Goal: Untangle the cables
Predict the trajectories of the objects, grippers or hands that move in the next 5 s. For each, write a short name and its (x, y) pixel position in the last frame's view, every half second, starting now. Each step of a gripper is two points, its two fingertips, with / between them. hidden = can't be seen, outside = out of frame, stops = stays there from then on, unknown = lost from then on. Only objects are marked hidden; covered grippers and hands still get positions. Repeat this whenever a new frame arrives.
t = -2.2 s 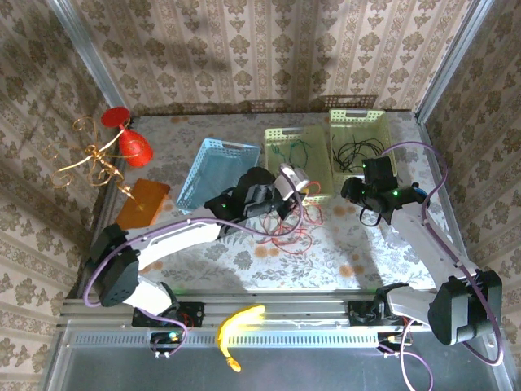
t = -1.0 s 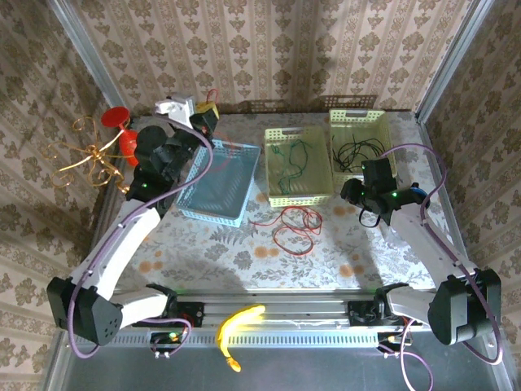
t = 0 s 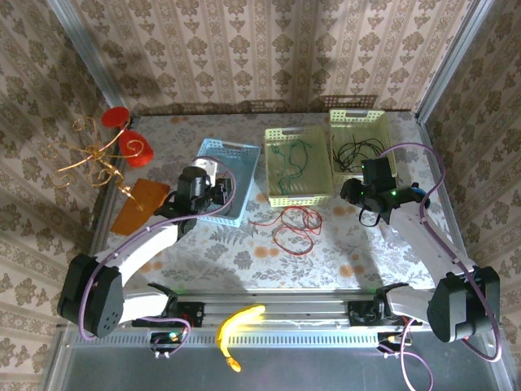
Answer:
red cable: (302, 220) (302, 220) (302, 220) (302, 220) (303, 220) (307, 217) (311, 209) (304, 187) (299, 186) (308, 200) (307, 200)
red cable: (288, 235) (288, 235) (288, 235) (288, 235) (289, 235) (292, 234) (297, 231) (295, 227) (284, 220) (292, 237) (289, 237)
robot's left gripper: (218, 178)/(227, 180) (254, 175)/(276, 194) (294, 219)/(305, 244) (294, 213)/(300, 235) (297, 229)/(299, 240) (299, 237)/(299, 237) (310, 210)/(310, 211) (289, 165)/(289, 166) (295, 179)/(296, 179) stops
robot's right gripper: (347, 191)/(359, 195) (347, 191)/(359, 195) (347, 190)/(359, 195) (348, 191)/(360, 196) (350, 193)/(362, 198) (350, 193)/(362, 198) (351, 193)/(363, 198) (351, 193)/(363, 199) (342, 191)/(353, 196) (313, 217)/(324, 219) (324, 231)/(336, 233)

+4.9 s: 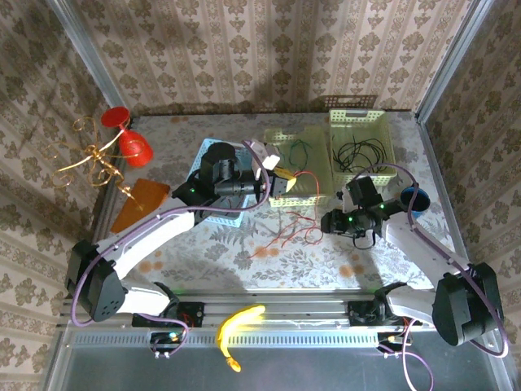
red cable: (307, 200) (305, 200) (301, 193) (299, 191) (299, 191) (298, 187) (273, 160) (242, 127) (235, 145) (234, 175) (233, 182)
red cable: (290, 237) (288, 235) (288, 231) (286, 229) (286, 229) (296, 232) (314, 228) (334, 221) (337, 214) (336, 207) (304, 185)
robot's left gripper: (294, 180)/(295, 180) (294, 180)/(294, 181) (291, 176)/(291, 176) (286, 172)/(286, 172) (287, 172)/(287, 173) (280, 168)/(281, 168) (229, 134)/(230, 134) (204, 96)/(204, 96) (218, 151)/(219, 151) (200, 154)/(225, 155) (186, 170)/(212, 167)
robot's right gripper: (323, 228)/(336, 230) (317, 237)/(329, 239) (323, 239)/(324, 239) (316, 225)/(325, 227) (308, 222)/(316, 223) (326, 225)/(327, 225) (376, 225)/(377, 225) (376, 229)/(377, 229) (375, 224)/(375, 224) (377, 204)/(377, 205) (332, 146)/(332, 146)

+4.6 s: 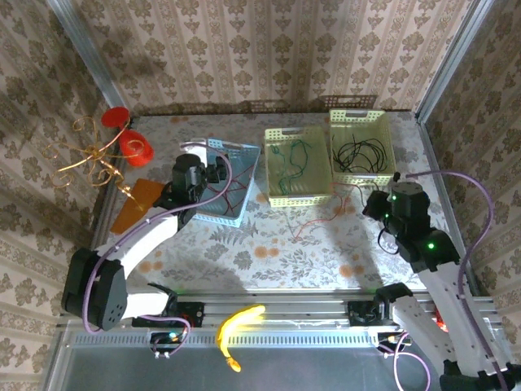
red cable: (226, 195) (226, 195) (226, 195) (226, 195) (226, 195) (226, 195) (226, 195) (229, 194) (239, 189) stops
red cable: (234, 181) (233, 182) (232, 184) (231, 184) (231, 184) (231, 184) (231, 184) (234, 183) (243, 177) stops
red cable: (335, 206) (297, 180) (258, 153) (241, 152) (239, 168) (237, 181) (236, 181) (239, 178) (248, 174) stops
blue plastic basket: (219, 182) (219, 182) (219, 182) (219, 182) (219, 182) (219, 182) (219, 182) (224, 181) (239, 177) stops
robot's left gripper: (196, 155)/(222, 155) (182, 170)/(208, 166) (156, 188)/(183, 177) (155, 188)/(182, 177) (163, 188)/(190, 180) (187, 185)/(214, 181) (227, 187)/(252, 192) (250, 175)/(269, 176) (269, 148)/(287, 149) (220, 165)/(252, 171) (127, 210)/(157, 196)
robot's right gripper: (374, 195)/(374, 195) (319, 139)/(319, 139) (266, 103)/(267, 103) (247, 140)/(247, 140) (241, 169)/(253, 168) (274, 170)/(286, 168) (318, 184)/(331, 186) (323, 187)/(336, 188) (329, 189)/(343, 191) (357, 199)/(388, 206) (349, 194)/(379, 193)

